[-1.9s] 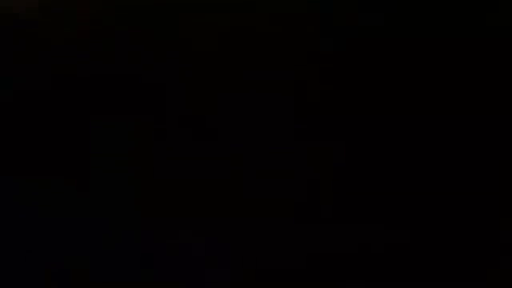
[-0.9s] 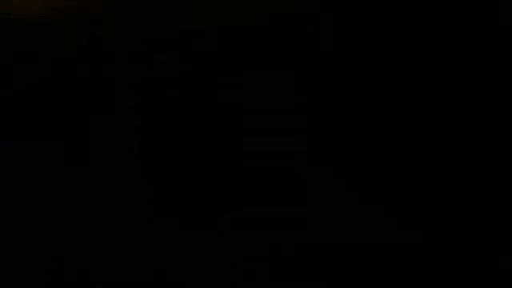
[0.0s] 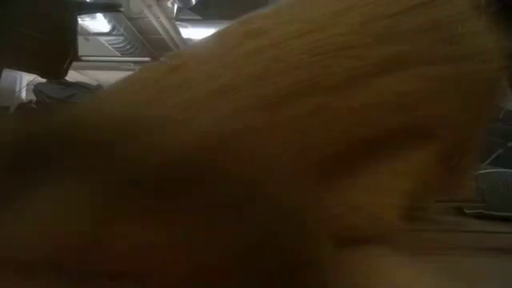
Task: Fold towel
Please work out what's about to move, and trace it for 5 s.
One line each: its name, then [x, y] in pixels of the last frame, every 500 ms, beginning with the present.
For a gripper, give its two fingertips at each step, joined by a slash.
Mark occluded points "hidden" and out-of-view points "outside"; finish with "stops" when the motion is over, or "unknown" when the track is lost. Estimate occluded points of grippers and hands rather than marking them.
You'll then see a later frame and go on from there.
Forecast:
yellow towel: [248, 156] [210, 165] [219, 178] [229, 185] [232, 182] [232, 182] [232, 182] [232, 182] [232, 182] [232, 182] [236, 180]
robot's left gripper: outside [110, 187]/[110, 187] [136, 180]/[137, 180] [143, 182]/[143, 182] [153, 92]/[153, 91] outside outside outside outside [21, 206]/[87, 176] [77, 194]/[127, 166]
robot's right gripper: outside/[371, 13] [290, 48]/[287, 66] [251, 123]/[254, 135] [231, 175]/[234, 181] outside/[198, 17] [262, 59]/[260, 78] [262, 100]/[264, 112] [284, 87]/[283, 104] [282, 90]/[281, 107] [289, 111]/[288, 126] [283, 149]/[282, 164]

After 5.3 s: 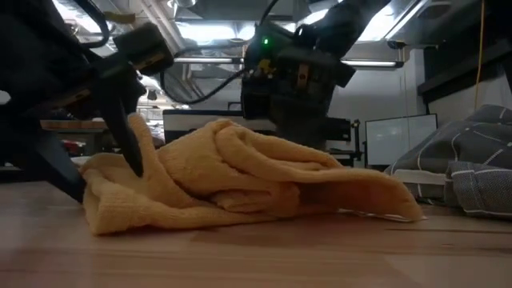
yellow towel: [238, 179] [226, 179] [204, 177] [172, 141] [135, 83] [131, 48] [132, 71] [121, 80] [111, 102] [107, 115] [115, 130]
robot's left gripper: [100, 195]/[144, 171] [115, 215]/[147, 198] [127, 204]/[129, 203] [103, 157]/[103, 157] [97, 110]/[97, 110] [98, 83]/[98, 83] [103, 77]/[103, 77] [97, 82]/[97, 82] [94, 89]/[94, 89] [92, 95]/[92, 95] [93, 115]/[94, 115]
robot's right gripper: [273, 163]/[273, 176] [253, 167]/[254, 184] [241, 158]/[241, 162] [187, 106]/[187, 107] [155, 67]/[155, 67] [149, 31]/[149, 31] [146, 53]/[146, 54] [127, 56]/[127, 56] [137, 85]/[137, 85] [141, 99]/[141, 99] [152, 113]/[152, 113]

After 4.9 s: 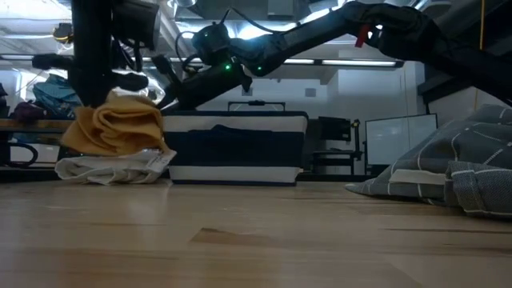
yellow towel: [115, 127] [115, 137] [114, 147] stops
robot's left gripper: [92, 112]/[92, 112] [97, 116]/[98, 116] [99, 112]/[112, 115] [113, 114]/[121, 116] [119, 83]/[121, 82] [121, 77]/[122, 76] [167, 80]/[169, 80] [149, 93]/[151, 93] [144, 128]/[145, 128] [151, 142]/[153, 142] [169, 151]/[170, 151]
robot's right gripper: [149, 111]/[149, 111] [154, 113]/[157, 116] [151, 105]/[159, 118] [142, 81]/[147, 95] [140, 28]/[141, 44] outside/[145, 10] outside outside outside outside outside

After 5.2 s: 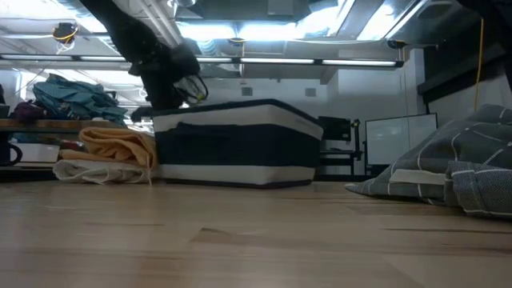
robot's left gripper: [174, 139]/[175, 139] [153, 138]/[155, 139] [176, 123]/[177, 123] [188, 27]/[188, 26] outside outside outside [309, 90]/[322, 61] [371, 114]/[392, 81] [365, 141]/[388, 117] [406, 171]/[432, 146]
robot's right gripper: outside outside outside outside outside outside outside outside outside/[392, 10] outside/[369, 13] outside/[372, 21]

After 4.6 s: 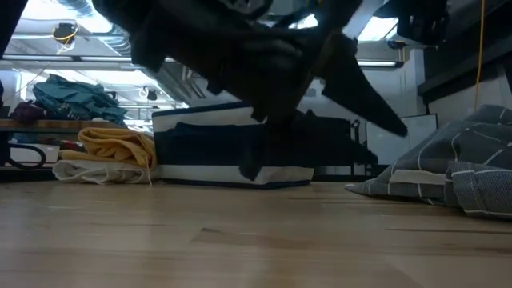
gray checked towel: [451, 166] [451, 166] [452, 166] [454, 159] [436, 124] [416, 103] [382, 104] [320, 120] [347, 114] [369, 109] [382, 109]
robot's left gripper: [366, 152]/[389, 129] [419, 170]/[447, 145] [463, 178]/[499, 151] [496, 144]/[498, 143] outside outside outside outside outside outside outside
robot's right gripper: outside/[369, 17] outside/[372, 21] outside/[375, 20] outside/[380, 16] outside outside outside/[434, 1] outside outside outside outside

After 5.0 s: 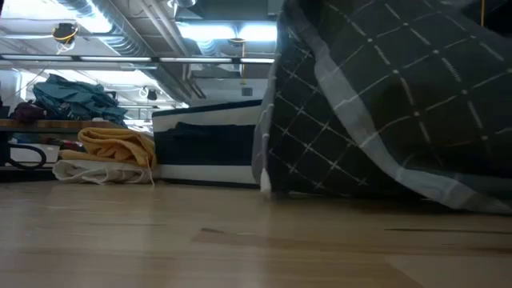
gray checked towel: [382, 109] [378, 112] [376, 114] [376, 114] [377, 112] [387, 106] [392, 102] stops
robot's left gripper: outside outside outside outside outside outside outside outside [278, 61]/[297, 46] [242, 94]/[260, 84] [245, 95]/[266, 83]

